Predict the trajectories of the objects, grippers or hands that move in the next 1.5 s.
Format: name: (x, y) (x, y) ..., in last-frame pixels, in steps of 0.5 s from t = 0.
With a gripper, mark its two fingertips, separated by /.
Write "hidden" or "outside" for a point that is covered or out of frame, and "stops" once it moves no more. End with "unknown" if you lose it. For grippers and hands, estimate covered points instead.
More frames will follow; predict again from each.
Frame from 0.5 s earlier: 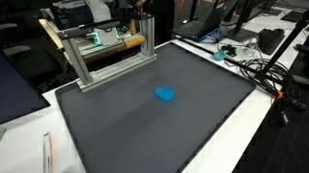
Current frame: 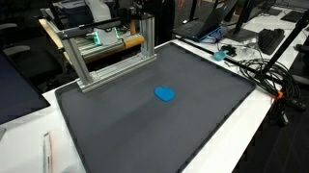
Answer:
gripper: (142, 14)/(158, 9) (144, 13)/(165, 11) (152, 9)/(174, 7) (157, 11)/(180, 9)

